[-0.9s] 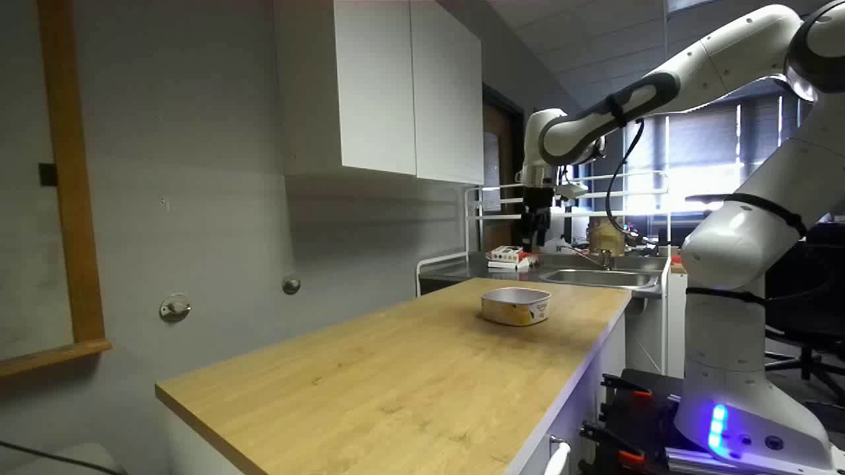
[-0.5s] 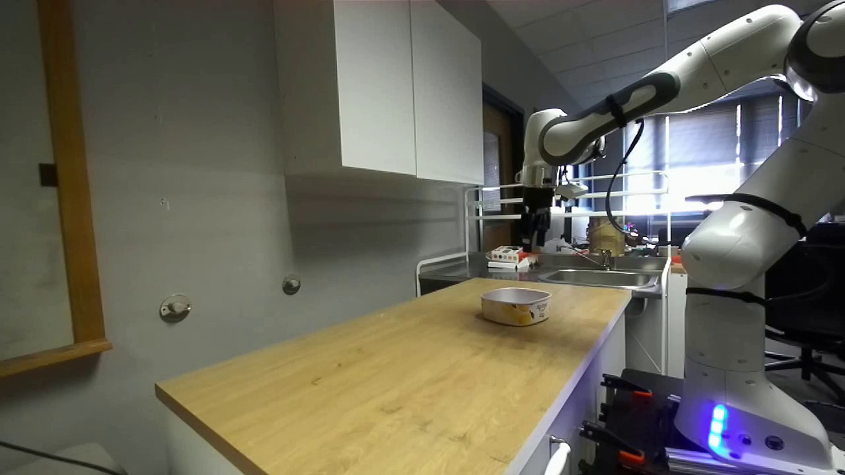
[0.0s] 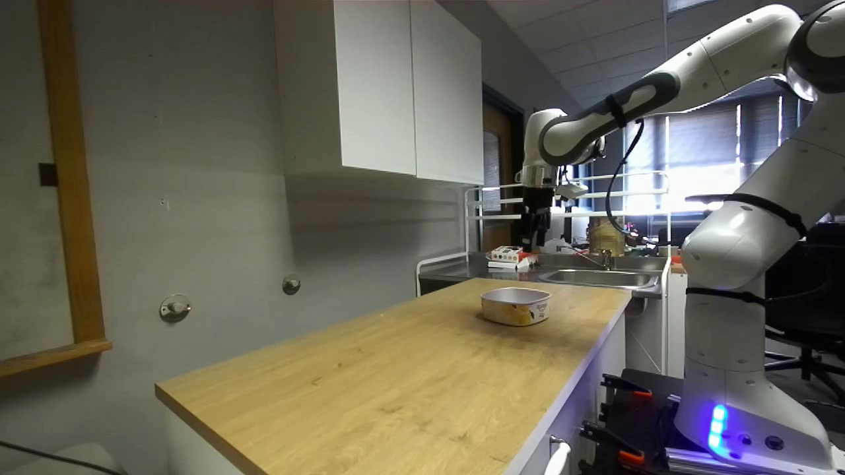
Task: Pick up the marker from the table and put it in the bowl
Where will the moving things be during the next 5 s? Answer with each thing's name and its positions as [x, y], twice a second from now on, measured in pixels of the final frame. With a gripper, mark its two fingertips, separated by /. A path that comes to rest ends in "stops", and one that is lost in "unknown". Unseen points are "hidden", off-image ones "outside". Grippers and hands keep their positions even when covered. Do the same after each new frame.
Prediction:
gripper: [539, 245]/[527, 251] [538, 244]/[525, 250] [527, 238]/[513, 243] [524, 246]/[508, 251] [521, 256]/[506, 263] [511, 272]/[497, 278] [527, 285]/[513, 290] [537, 289]/[523, 294] [532, 289]/[520, 294] [524, 281]/[513, 285] [519, 265]/[508, 268]

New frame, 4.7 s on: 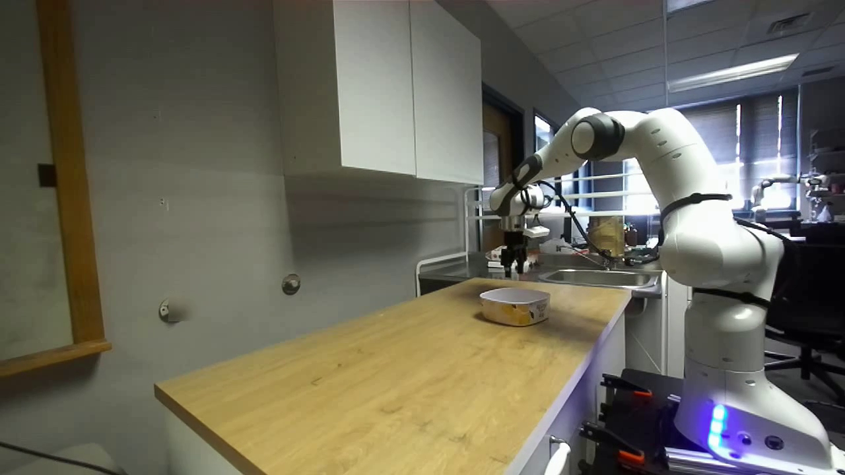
green marker: hidden hidden hidden hidden hidden hidden [516, 267] [518, 265] [520, 270] [522, 285] hidden
gripper: [521, 274]/[509, 277] [520, 267]/[509, 269] [519, 288]/[509, 291] [522, 295]/[512, 298] [522, 299]/[518, 300] [521, 297]/[519, 298] [519, 277]/[517, 277] [524, 258]/[522, 258] [525, 274]/[523, 274] [529, 291]/[527, 292] [535, 293]/[528, 297]

